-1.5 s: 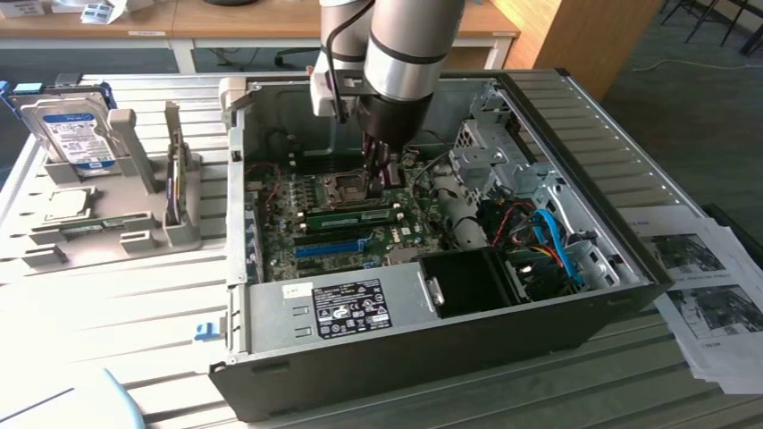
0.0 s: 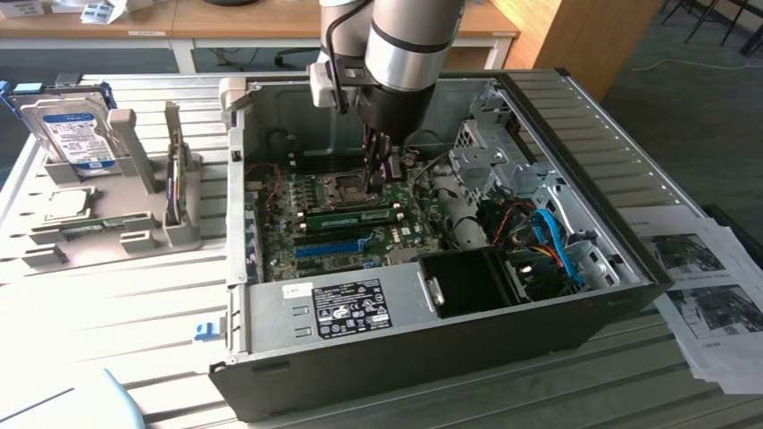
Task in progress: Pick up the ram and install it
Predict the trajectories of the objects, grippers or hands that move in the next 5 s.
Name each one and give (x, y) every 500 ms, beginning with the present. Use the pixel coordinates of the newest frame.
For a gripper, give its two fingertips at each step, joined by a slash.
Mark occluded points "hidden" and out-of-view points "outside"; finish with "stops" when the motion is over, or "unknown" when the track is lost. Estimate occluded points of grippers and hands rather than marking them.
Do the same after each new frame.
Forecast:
black robot gripper: (374, 192)/(373, 187) (374, 191)/(373, 186) (374, 190)/(373, 186) (374, 189)/(373, 185) (375, 187)/(374, 182) (376, 184)/(374, 179) (376, 181)/(374, 176) (377, 177)/(376, 172) (377, 173)/(376, 169) (377, 169)/(376, 164) (378, 165)/(377, 160)

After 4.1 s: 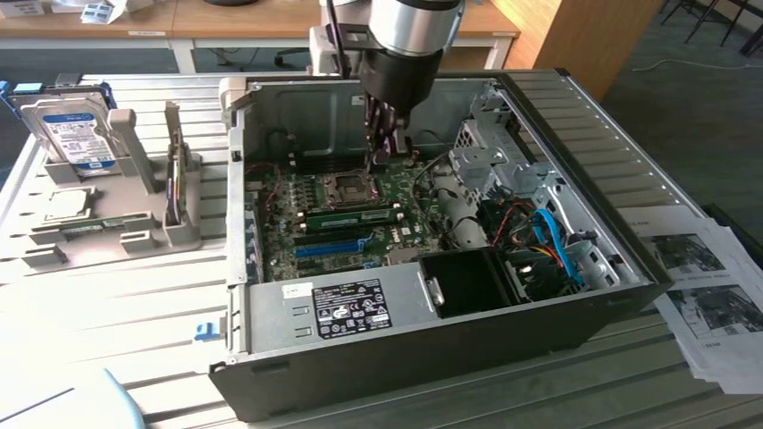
black robot gripper: (377, 173)/(376, 168) (377, 168)/(376, 164) (378, 164)/(377, 159) (379, 160)/(377, 155) (379, 156)/(378, 151) (379, 152)/(378, 147) stops

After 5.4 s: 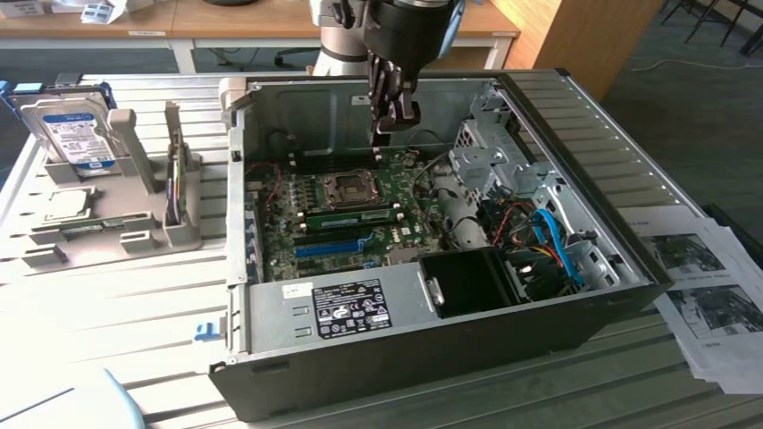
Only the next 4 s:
black robot gripper: (380, 145)/(379, 141) (380, 145)/(379, 141) (384, 145)/(382, 140) (392, 144)/(390, 140) (400, 144)/(398, 139) (408, 143)/(407, 138) (413, 143)/(412, 138) stops

